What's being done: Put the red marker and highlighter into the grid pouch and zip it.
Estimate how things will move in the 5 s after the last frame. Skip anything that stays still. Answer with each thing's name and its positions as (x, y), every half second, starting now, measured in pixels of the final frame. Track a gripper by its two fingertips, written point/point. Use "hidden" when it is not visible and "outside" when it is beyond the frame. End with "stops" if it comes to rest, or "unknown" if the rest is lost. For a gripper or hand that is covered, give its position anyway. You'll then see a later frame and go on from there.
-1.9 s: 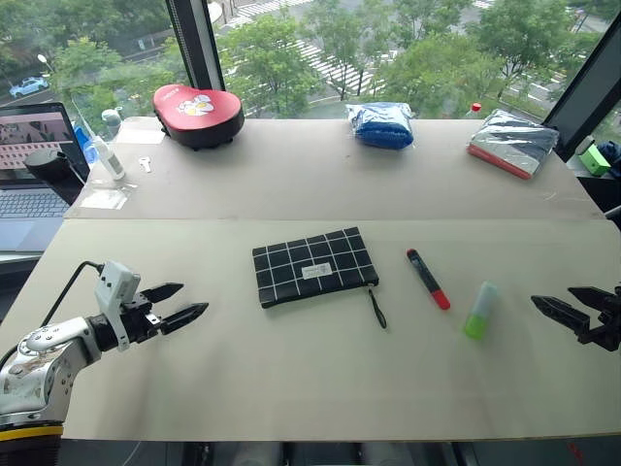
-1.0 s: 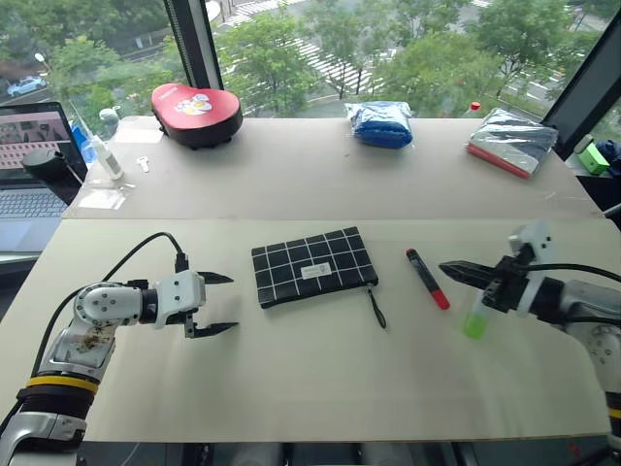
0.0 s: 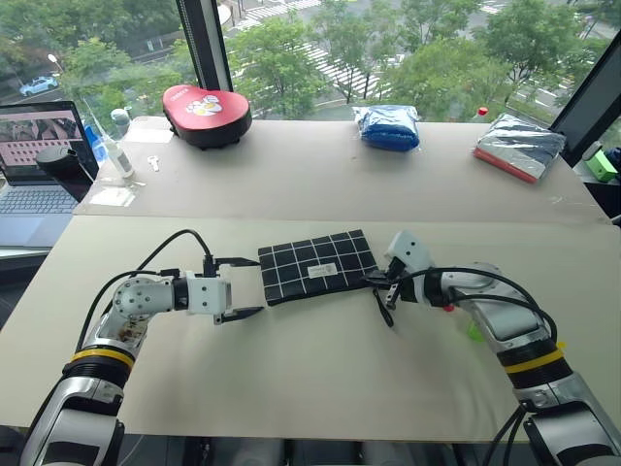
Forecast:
black grid pouch: (315, 268) (318, 268) (317, 268) (318, 268) (319, 267) (327, 264) (332, 241) (333, 240) (334, 239) stops
left gripper: (261, 264)/(265, 308) (269, 258)/(272, 304) (274, 261)/(283, 306) (286, 257)/(296, 302) (300, 284)/(310, 292) (312, 285)/(318, 291) (312, 249)/(317, 254) (315, 246)/(319, 252) (316, 246)/(321, 251) (319, 246)/(324, 251) (322, 244)/(327, 250)
right gripper: (361, 278)/(367, 275) (359, 274)/(364, 271) (358, 275)/(363, 272) (358, 276)/(363, 273) (357, 278)/(363, 275) (369, 244)/(386, 232) (380, 259)/(399, 249) (380, 250)/(396, 242) (366, 248)/(372, 244) (332, 261)/(338, 257) (332, 263)/(345, 254)

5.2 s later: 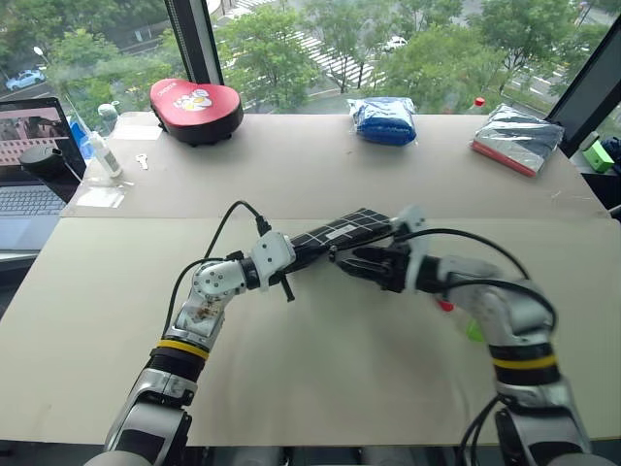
black grid pouch: (340, 237) (346, 240) (356, 240) (354, 242) (350, 241) (353, 241) (354, 241) (352, 241) (352, 241) (354, 244) (355, 247)
green highlighter: (481, 311) (481, 311) (481, 311) (487, 312) (481, 312) (483, 312) (483, 312) (483, 312) (484, 307) (457, 283) (430, 259)
left gripper: (323, 244)/(328, 249) (330, 248)/(334, 253) (339, 248)/(343, 253) (337, 249)/(342, 254) (333, 247)/(338, 252) (336, 247)/(341, 252) (336, 247)/(341, 252) (335, 247)/(340, 252) (335, 247)/(340, 253) (336, 250)/(341, 256) (338, 253)/(343, 259)
right gripper: (335, 262)/(352, 250) (453, 286)/(475, 280) (469, 306)/(495, 307) (476, 305)/(495, 306) (481, 332)/(495, 314) (492, 275)/(530, 276) (470, 307)/(506, 305) (462, 319)/(498, 318) (475, 311)/(495, 311) (452, 291)/(467, 283) (428, 272)/(440, 255)

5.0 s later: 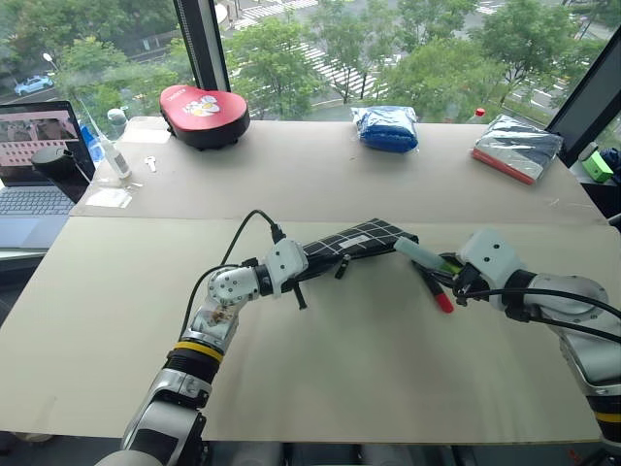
green highlighter: (430, 259) (430, 259) (435, 261) (434, 265) (427, 266) (394, 266) hidden hidden hidden hidden hidden
right gripper: (428, 272)/(440, 255) (426, 272)/(440, 256) (430, 272)/(446, 258) (428, 274)/(444, 262) (421, 274)/(435, 261) (387, 271)/(397, 258) (358, 270)/(368, 246) (394, 270)/(409, 244) (423, 275)/(439, 257) (427, 282)/(440, 272) (433, 281)/(444, 273)

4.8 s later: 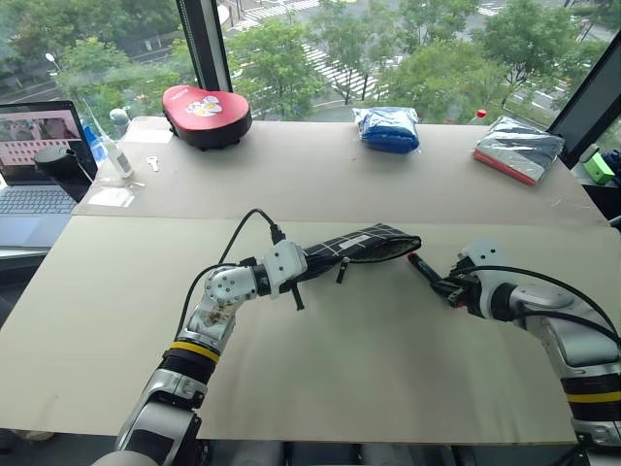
black grid pouch: (356, 249) (358, 248) (359, 248) (358, 249) (357, 245) (358, 248) (358, 248) (357, 246) (358, 246) (363, 251) (364, 263)
red and black marker: (436, 280) (438, 269) (431, 259) hidden (363, 246) (366, 248) hidden hidden hidden hidden hidden
left gripper: (338, 255)/(343, 261) (339, 254)/(344, 260) (341, 253)/(345, 259) (340, 253)/(345, 259) (338, 253)/(343, 259) (340, 253)/(344, 259) (340, 253)/(344, 259) (339, 252)/(343, 258) (339, 253)/(344, 258) (341, 256)/(346, 262) (340, 267)/(346, 273)
right gripper: (430, 284)/(441, 278) (438, 276)/(448, 266) (436, 267)/(443, 254) (383, 262)/(389, 248) (374, 255)/(381, 230) (383, 262)/(399, 237) (344, 285)/(361, 267) (326, 277)/(341, 264) (352, 272)/(358, 268) (430, 261)/(437, 256) (445, 281)/(454, 272)

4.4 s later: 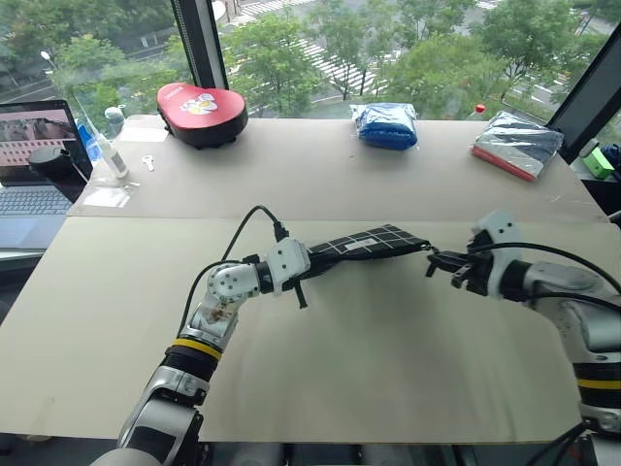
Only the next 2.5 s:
black grid pouch: (363, 249) (364, 261) (364, 273) (365, 284) (360, 288) (356, 291)
left gripper: (342, 253)/(346, 259) (341, 265)/(346, 271) (339, 276)/(345, 283) (339, 286)/(343, 293) (289, 261)/(303, 273) (249, 241)/(271, 257)
right gripper: (427, 257)/(434, 253) (442, 277)/(451, 269) (457, 296)/(468, 284) (469, 312)/(481, 296) (461, 300)/(474, 286) (455, 291)/(468, 278)

